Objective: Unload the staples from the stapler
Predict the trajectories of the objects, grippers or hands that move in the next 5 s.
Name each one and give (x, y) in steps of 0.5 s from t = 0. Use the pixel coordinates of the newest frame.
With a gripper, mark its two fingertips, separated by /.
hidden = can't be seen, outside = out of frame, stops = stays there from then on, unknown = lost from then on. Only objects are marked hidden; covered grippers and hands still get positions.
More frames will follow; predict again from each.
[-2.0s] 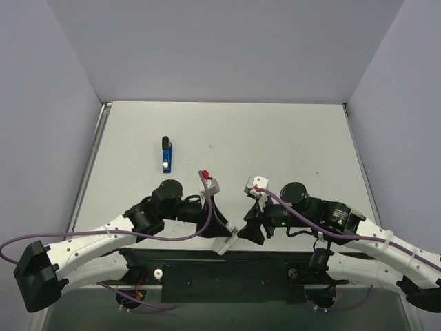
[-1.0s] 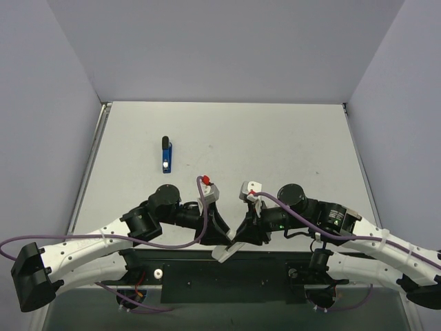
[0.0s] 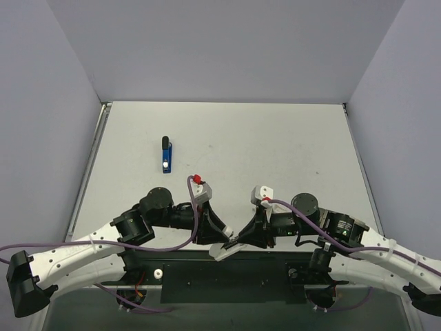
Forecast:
white stapler: (225, 246) (226, 240) (228, 227) (225, 202) (221, 189) (220, 185) (220, 182) (216, 180) (210, 182) stops
robot's left gripper: (229, 231)/(230, 238) (229, 224)/(230, 232) (228, 211)/(231, 218) (226, 186)/(232, 191) (219, 172)/(225, 175) (221, 170)/(227, 173) (218, 163)/(225, 166) (215, 160)/(222, 162) (216, 155)/(223, 156) (219, 152)/(226, 153) (219, 148)/(225, 150)
robot's right gripper: (238, 240)/(238, 238) (244, 246)/(244, 245) (245, 226)/(247, 221) (234, 199)/(234, 199) (231, 184)/(231, 184) (229, 178)/(229, 178) (224, 177)/(224, 177) (216, 179)/(216, 179) (210, 184)/(210, 184) (207, 182)/(207, 182) (212, 180)/(212, 180)

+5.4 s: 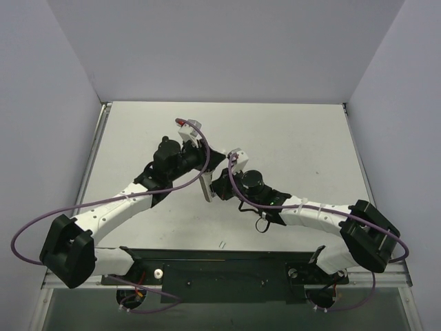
white stapler: (209, 182) (210, 185) (212, 184) (216, 178) (215, 179) (214, 184) (212, 190) (210, 194) (210, 195) (214, 195) (210, 180)
small staple strip: hidden (200, 202) (194, 195) (194, 195) (194, 195) (194, 195) hidden hidden hidden hidden (194, 195)
robot's left gripper: (218, 153)/(225, 155) (223, 157)/(229, 159) (224, 158)/(231, 160) (221, 161)/(227, 164) (218, 163)/(224, 166) (217, 165)/(222, 168) (216, 176)/(220, 177) (215, 182)/(218, 185) (216, 184)/(220, 187) (217, 181)/(222, 185) (210, 168)/(218, 170)
robot's right gripper: (209, 184)/(209, 184) (212, 183)/(212, 183) (213, 183)/(213, 183) (229, 176)/(229, 176) (243, 186)/(243, 186) (227, 200)/(227, 200) (222, 190)/(222, 190) (218, 191)/(218, 191) (215, 194)/(215, 194) (219, 196)/(219, 196) (235, 194)/(235, 194)

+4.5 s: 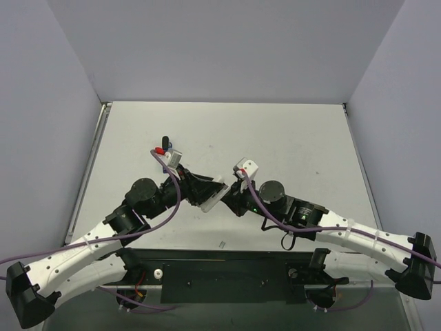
white stapler: (214, 195) (210, 180) (192, 160) hidden (183, 151) stops
robot's left gripper: (217, 181)/(222, 184) (210, 168)/(218, 169) (188, 149)/(197, 149) (183, 135)/(191, 134) (179, 139)/(187, 139) (177, 143)/(188, 143) (168, 130)/(187, 127) (202, 170)/(221, 173) (215, 211)/(231, 219) (218, 217)/(234, 225) (214, 217)/(230, 225)
robot's right gripper: (219, 196)/(219, 196) (235, 195)/(235, 195) (239, 202)/(239, 202) (238, 206)/(238, 205) (237, 207)/(238, 206) (235, 209)/(239, 206) (243, 207)/(254, 202) (274, 193)/(289, 195) (291, 194)/(305, 203) (287, 204)/(298, 215) (283, 206)/(293, 215)

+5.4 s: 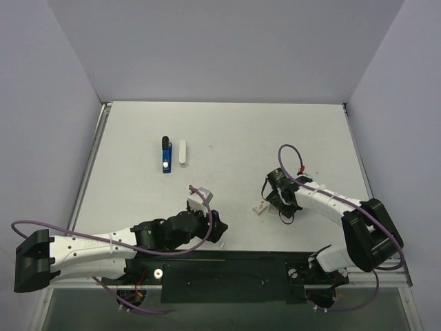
white staple box sleeve with red mark: (260, 208) (248, 210) (243, 210) (242, 210) hidden (241, 210) stops
small open staple box tray: (275, 210) (262, 209) (255, 209) hidden (254, 210) stops
robot's left gripper: (213, 218)/(228, 226) (210, 220)/(225, 228) (202, 220)/(218, 227) (196, 217)/(212, 223) (188, 215)/(204, 219) (179, 215)/(195, 218) (174, 215)/(190, 217) stops
robot's right gripper: (273, 205)/(282, 212) (261, 205)/(268, 211) (255, 204)/(265, 211) (250, 217)/(264, 222) (226, 234)/(241, 237) (215, 239)/(230, 243) (214, 243)/(225, 246) (214, 244)/(223, 247) (216, 245)/(222, 246) (218, 242)/(223, 244) (221, 243)/(223, 243)

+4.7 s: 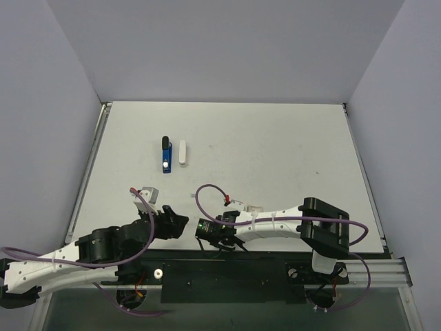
robot's left gripper: (172, 216)/(188, 218) (173, 216)/(189, 218) (176, 215)/(193, 217) (181, 213)/(199, 216) (184, 211)/(201, 215) (184, 211)/(202, 214) (186, 210)/(203, 214) (186, 210)/(204, 214) (187, 211)/(204, 215) (183, 210)/(200, 214) (173, 211)/(190, 213)
robot's right gripper: (219, 242)/(223, 243) (221, 243)/(223, 243) (235, 224)/(236, 225) (257, 213)/(258, 213) (257, 208)/(258, 208) (254, 207)/(255, 208) (251, 208)/(252, 208) (251, 208)/(252, 209) (250, 205)/(255, 205) (223, 193)/(234, 192) (195, 200)/(208, 192)

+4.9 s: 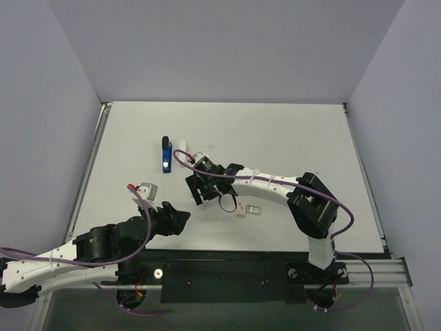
robot's right gripper: (197, 200)/(211, 193) (187, 200)/(197, 190) (186, 202)/(195, 193) (184, 203)/(193, 193) (187, 203)/(193, 195) (189, 203)/(194, 197) (190, 198)/(193, 196) (192, 196)/(193, 195) (202, 197)/(203, 196) (224, 195)/(225, 194) (254, 204)/(255, 204)

